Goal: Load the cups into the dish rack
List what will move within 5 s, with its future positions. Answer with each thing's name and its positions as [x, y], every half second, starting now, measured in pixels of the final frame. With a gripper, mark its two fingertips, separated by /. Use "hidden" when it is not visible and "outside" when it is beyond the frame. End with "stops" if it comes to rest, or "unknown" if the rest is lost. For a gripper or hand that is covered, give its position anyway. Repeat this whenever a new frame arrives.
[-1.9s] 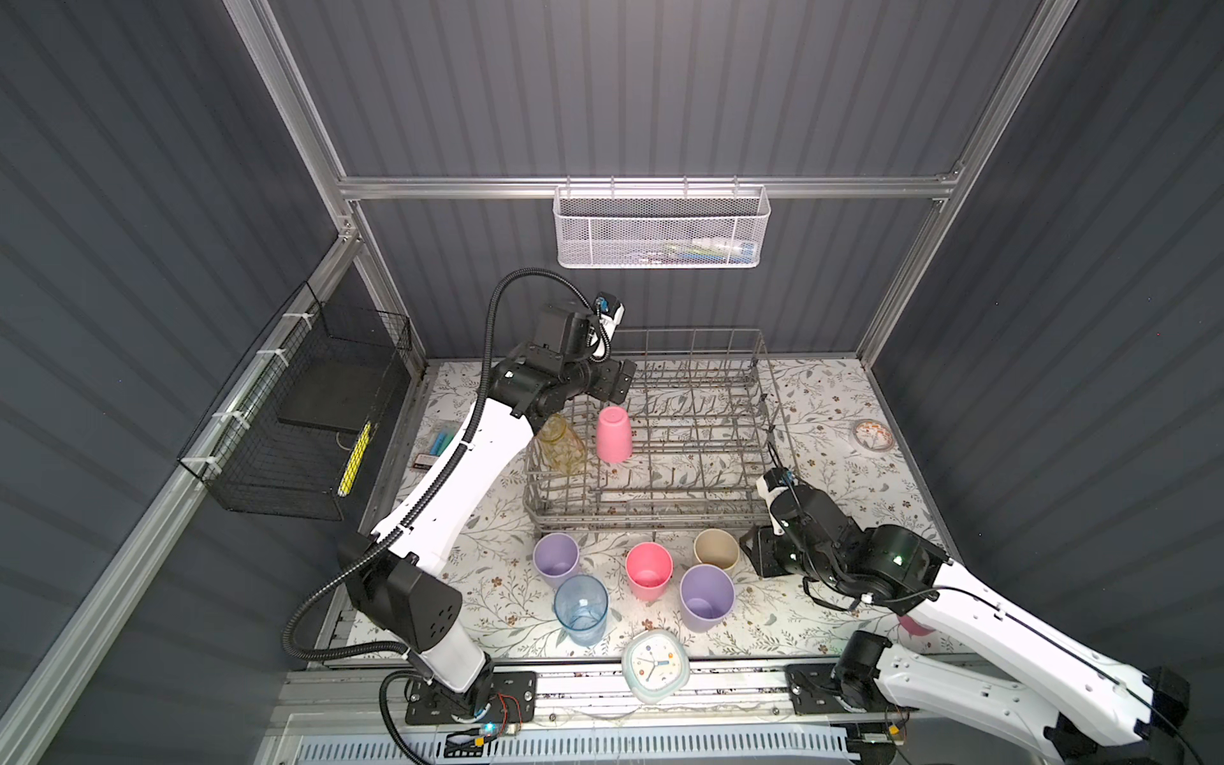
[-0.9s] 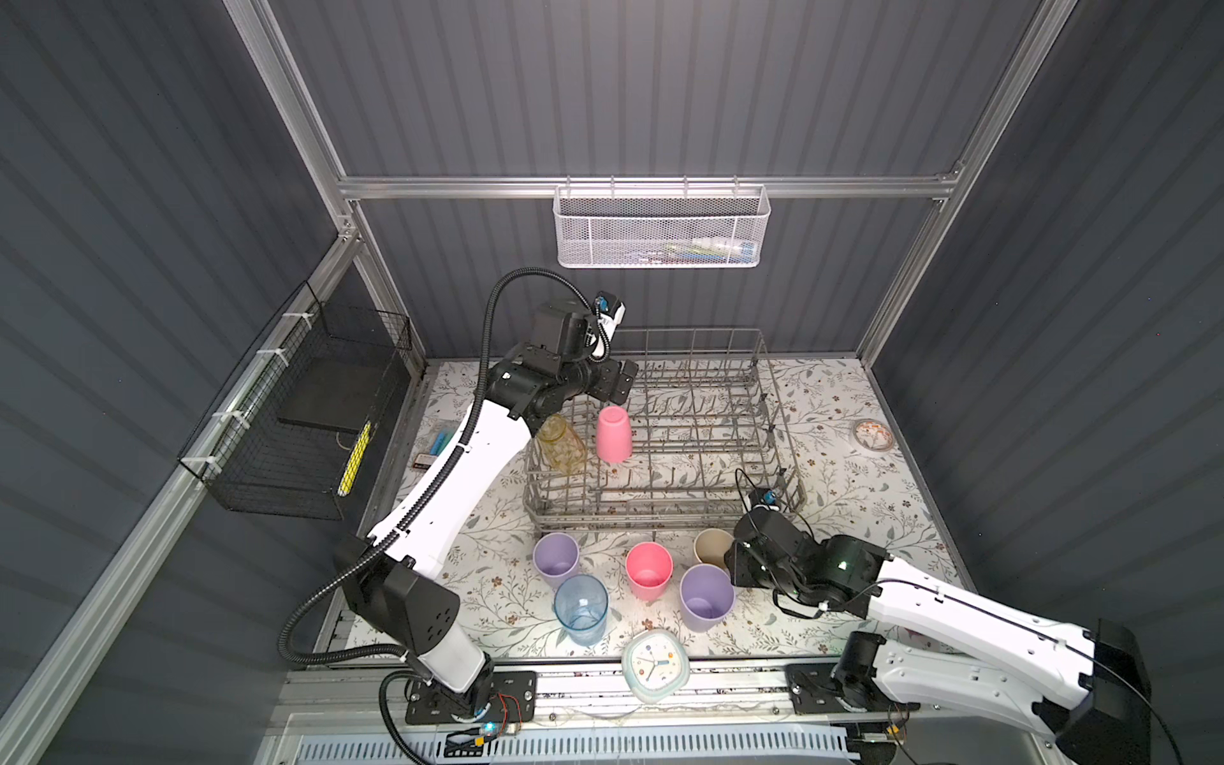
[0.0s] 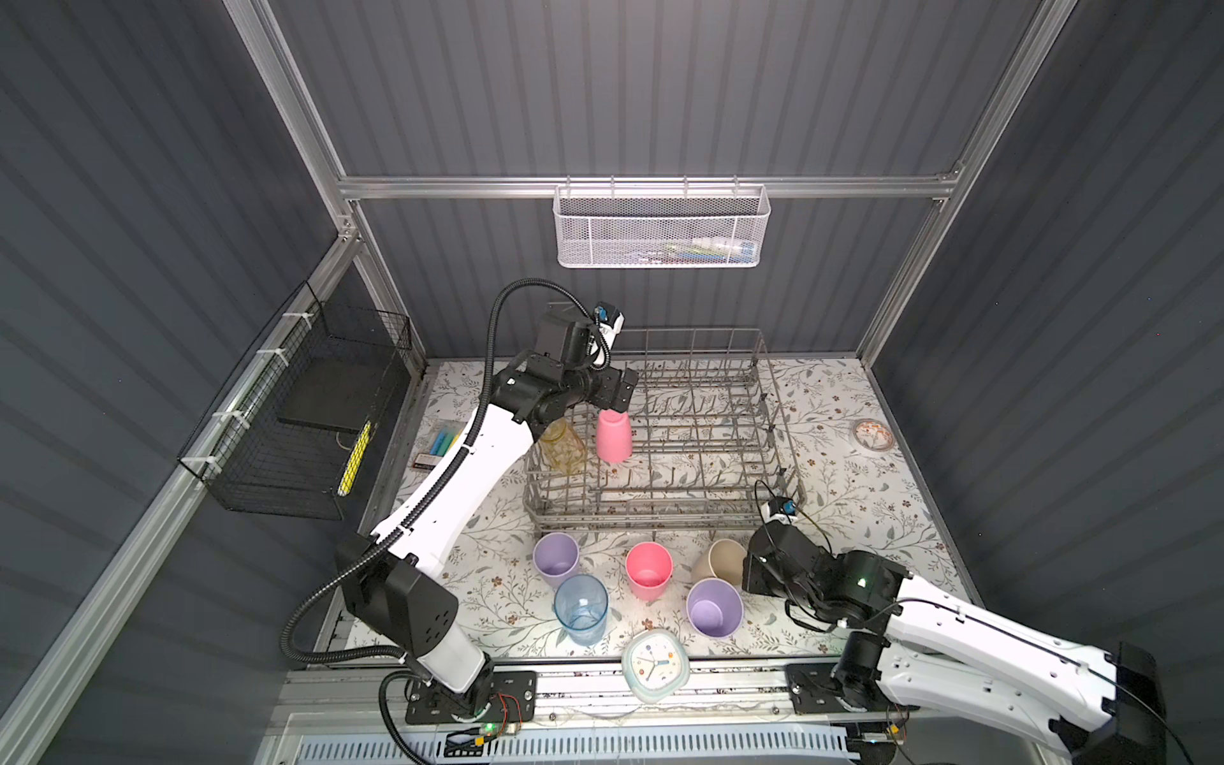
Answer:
beige cup: [721, 564] [729, 560] [755, 559] [784, 560] [784, 517] [731, 448] [697, 426] [691, 415] [692, 403] stops
robot's left gripper: [591, 361]/[636, 380] [589, 362]/[635, 382] [593, 367]/[637, 387] [595, 367]/[639, 388] [605, 367]/[648, 388] [639, 369]/[675, 389] [665, 359]/[684, 384] [677, 376]/[680, 402] [678, 387]/[679, 412] stops
robot's right gripper: [745, 562]/[748, 563] [755, 559]/[757, 559] [781, 556]/[782, 556] [822, 569]/[823, 570] [827, 523]/[827, 524] [768, 443]/[769, 443] [726, 428]/[726, 428] [725, 417]/[725, 417] [722, 407]/[722, 407] stops

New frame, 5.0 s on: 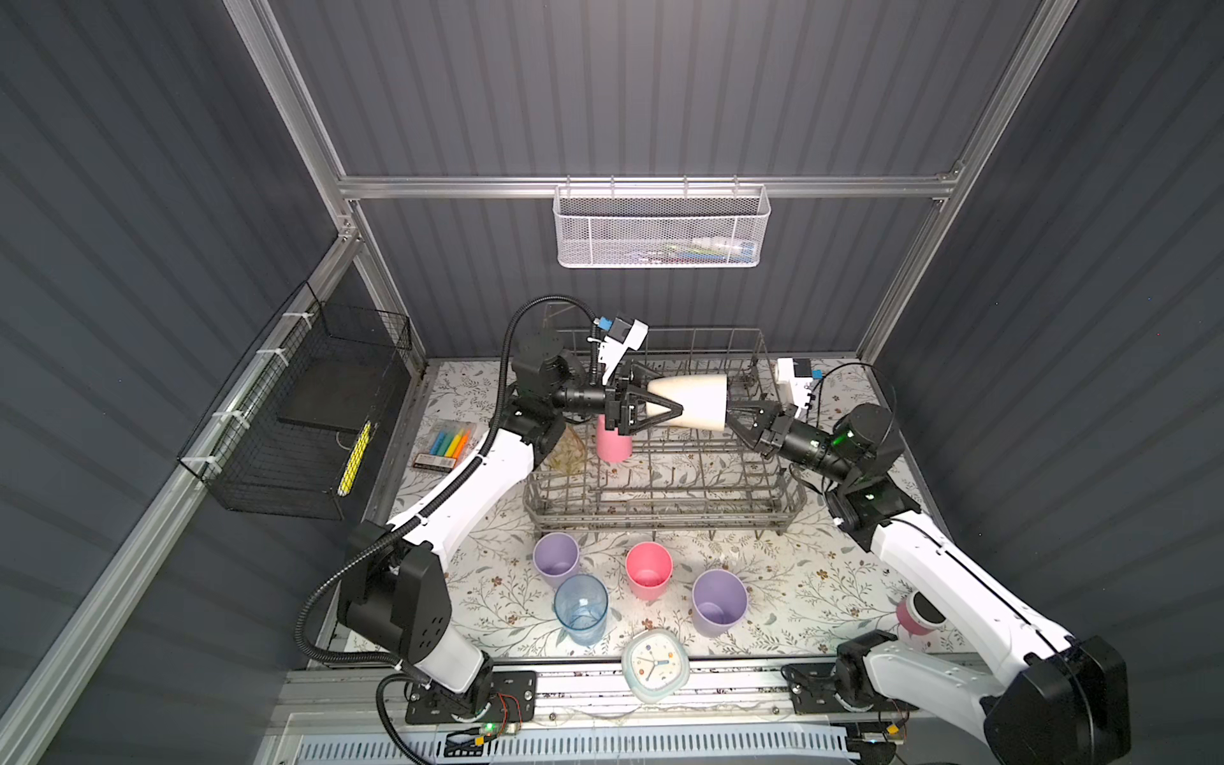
beige cup: [688, 402] [688, 402] [681, 396] [656, 375] [633, 419] [626, 437] [619, 455] [616, 470] [616, 480] stops
robot's left gripper: [681, 389]/[681, 409] [681, 391]/[681, 409] [672, 384]/[673, 401] [640, 368]/[654, 383] [610, 406]/[634, 424] [595, 422]/[619, 444] [597, 438]/[620, 462] [603, 449]/[625, 473] [604, 461]/[624, 485] [606, 465]/[625, 490] [604, 468]/[626, 496]
robot's right gripper: [716, 408]/[716, 408] [715, 407]/[715, 408] [731, 405]/[730, 409] [788, 424]/[796, 429] [795, 443]/[808, 450] [790, 449]/[803, 456] [788, 452]/[801, 459] [783, 453]/[796, 461] [781, 455]/[794, 463] stops

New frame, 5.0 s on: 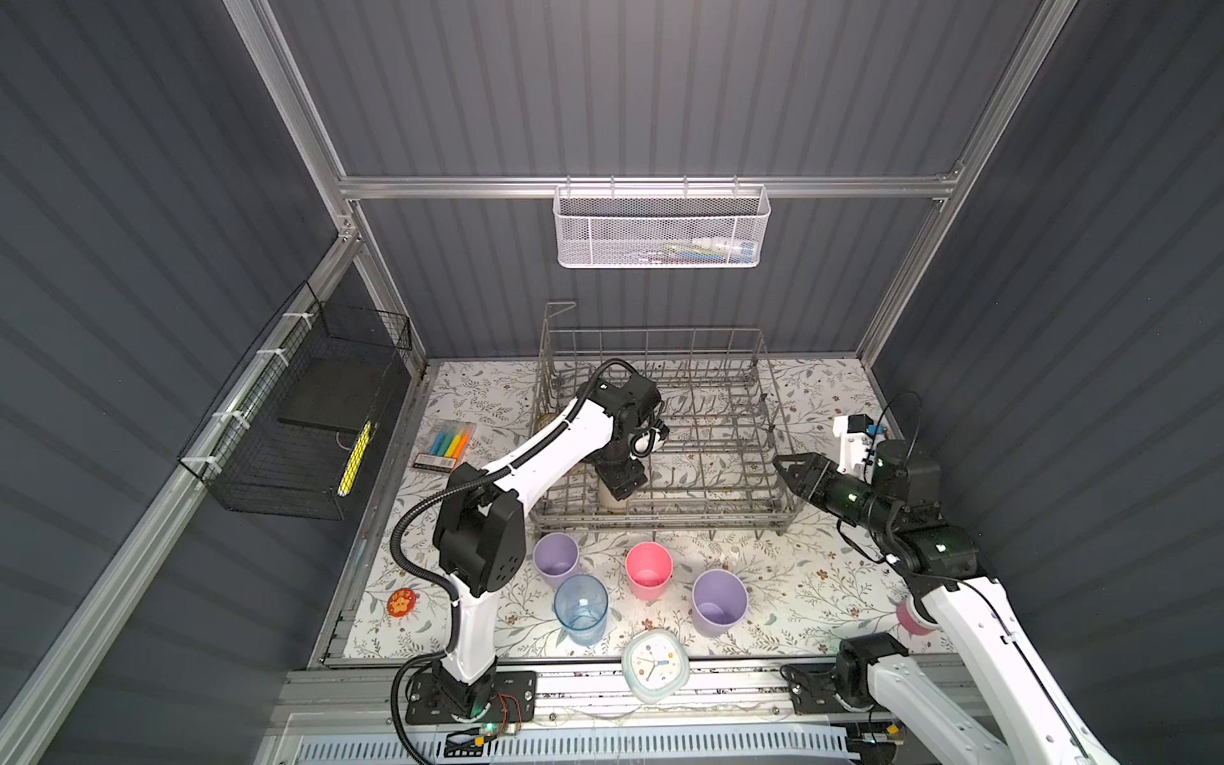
large purple cup: [719, 602] [719, 602] [719, 602] [719, 602] [719, 602] hidden hidden hidden hidden [752, 516] [745, 480]
robot's left gripper: [604, 468]/[626, 497] [602, 452]/[629, 487] [602, 412]/[635, 449] [571, 369]/[616, 396] [572, 364]/[618, 388] [575, 373]/[620, 397] [575, 374]/[619, 399] [575, 379]/[619, 403] [575, 379]/[619, 404] [592, 385]/[634, 410] [638, 388]/[668, 415]
robot's right gripper: [775, 459]/[788, 467] [774, 461]/[787, 468] [747, 479]/[763, 476] [705, 549]/[724, 536] [698, 596]/[718, 579] [691, 618]/[709, 599] [691, 620]/[707, 603] [696, 619]/[703, 612] [713, 592]/[714, 590] [760, 535]/[760, 534] [757, 493]/[758, 492]

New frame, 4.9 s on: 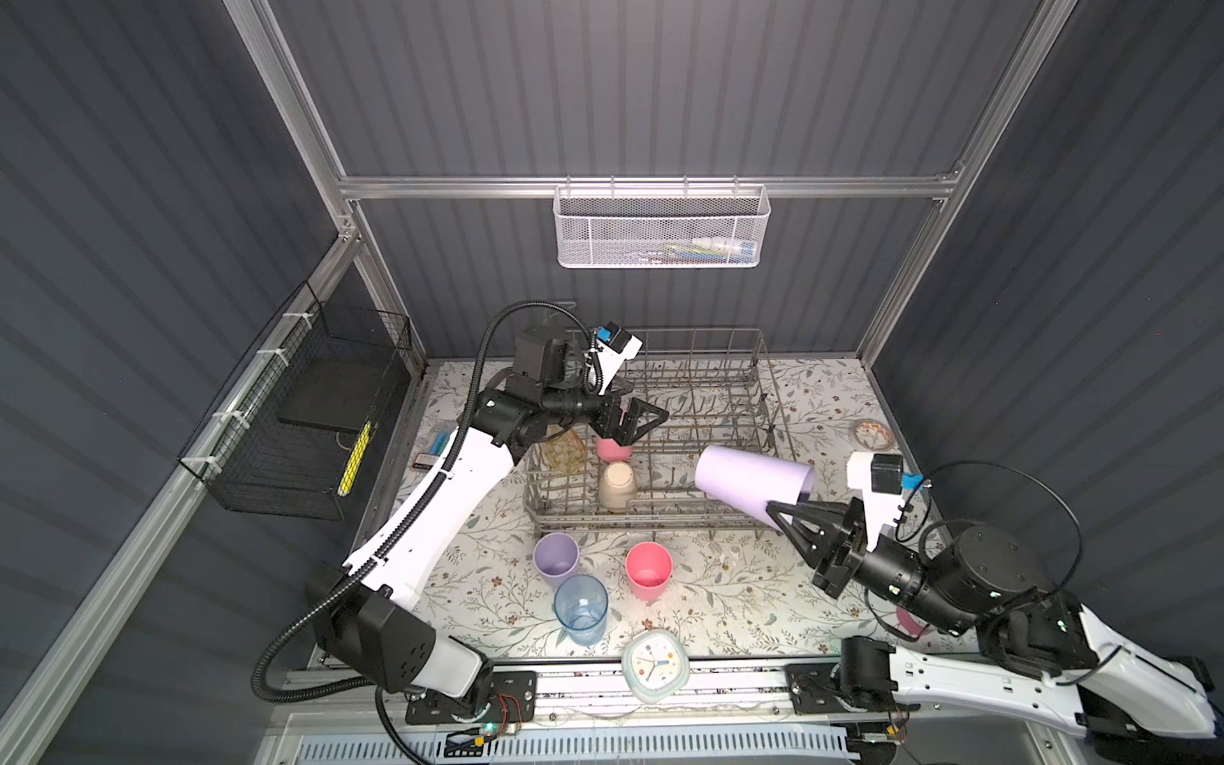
large purple cup: [753, 484] [713, 464] [684, 445] [679, 435] [681, 431] [682, 430] [679, 423] [671, 405] [666, 395] [669, 409] [671, 413]
robot's left gripper: [633, 388]/[664, 414] [652, 386]/[674, 418] [667, 402]/[673, 437] [670, 411]/[672, 444] [670, 415]/[672, 442] [670, 416]/[672, 441] [669, 414]/[673, 438] [654, 387]/[671, 408] [639, 385]/[663, 401] [645, 397]/[670, 414] [646, 401]/[670, 418]
robot's right gripper: [765, 504]/[766, 503] [712, 469]/[712, 469] [715, 447]/[715, 446] [703, 437]/[703, 436] [708, 434]/[707, 434] [709, 433]/[709, 433] [733, 441]/[732, 435] [804, 445]/[819, 447] [807, 457]/[825, 460] [803, 460]/[822, 464] [798, 462]/[817, 466]

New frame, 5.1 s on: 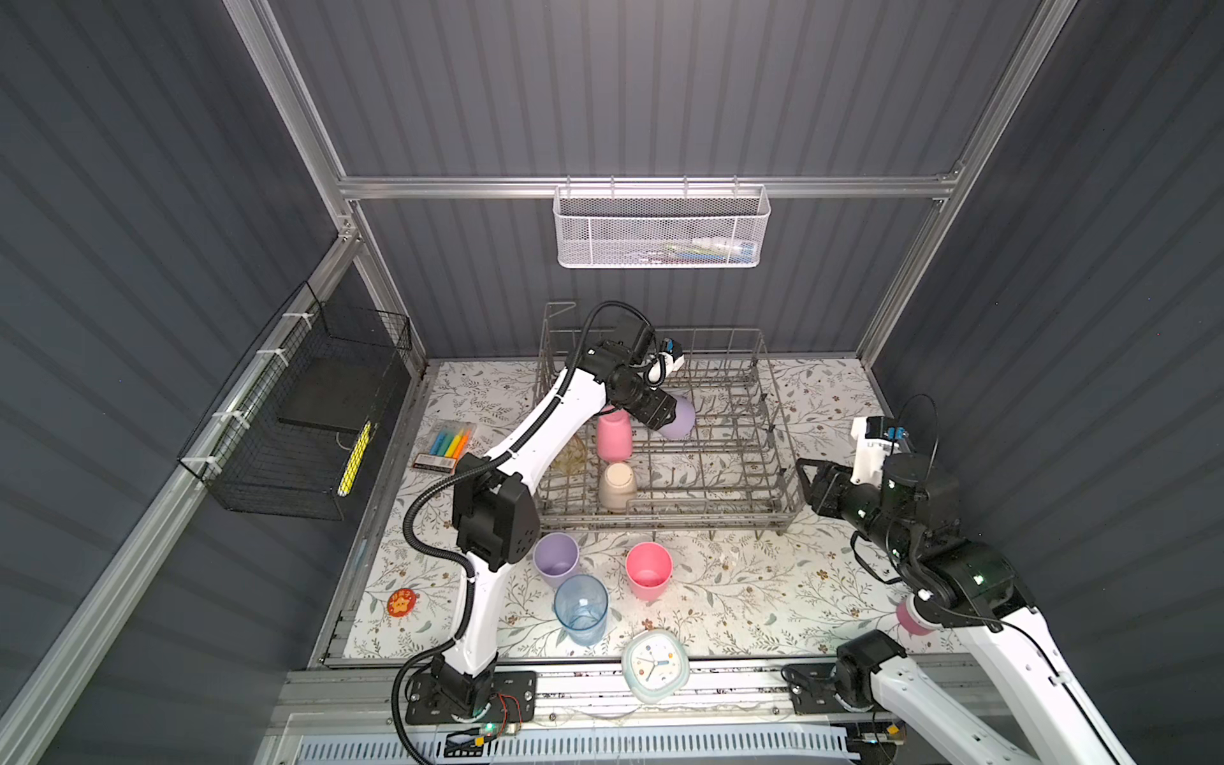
robot's left gripper: [648, 402]/[672, 419] [656, 408]/[678, 427] [658, 411]/[679, 432] [659, 412]/[682, 438] [658, 406]/[684, 436] [657, 358]/[691, 390] [620, 360]/[659, 385] [586, 356]/[628, 372] [580, 362]/[623, 378] [576, 370]/[619, 386] [575, 371]/[617, 387]
robot's right gripper: [797, 461]/[816, 465] [796, 460]/[815, 464] [791, 461]/[810, 466] [788, 462]/[806, 467] [785, 464]/[802, 468] [759, 473]/[776, 472] [688, 517]/[704, 502] [614, 599]/[622, 573] [582, 628]/[586, 599] [574, 643]/[576, 616] [575, 647]/[576, 624]

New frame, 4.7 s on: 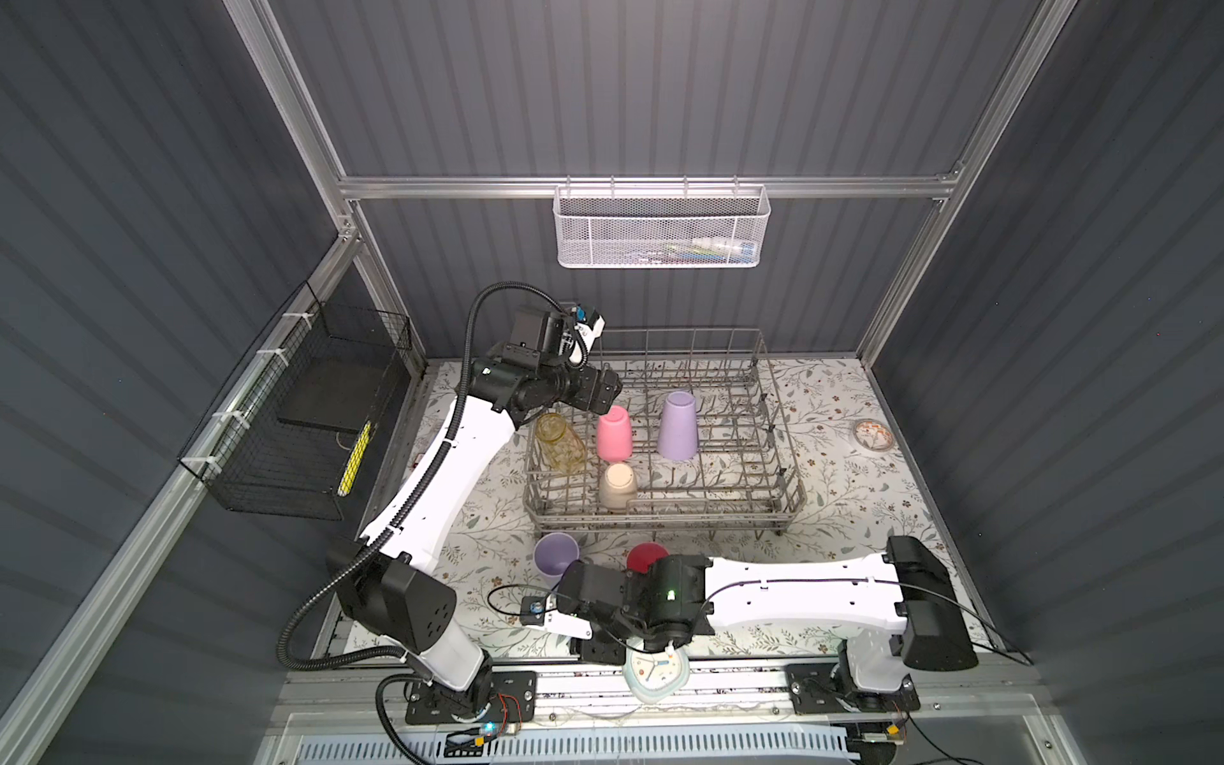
translucent blue cup: hidden hidden hidden [599, 578] [654, 507] [667, 480] [673, 455] [677, 437] [678, 428] stops
robot's left gripper: [575, 371]/[618, 387] [575, 372]/[617, 387] [575, 373]/[616, 388] [578, 372]/[618, 387] [597, 375]/[634, 388] [631, 375]/[656, 388] [648, 376]/[659, 397] [652, 390]/[657, 414] [663, 414]/[666, 435] stops
robot's right gripper: [571, 646]/[573, 620] [576, 644]/[577, 628] [577, 637]/[577, 634] [599, 604]/[599, 601] [674, 525]/[675, 523] [692, 490]/[693, 488] [702, 458]/[702, 457] [706, 438]/[706, 438] stops

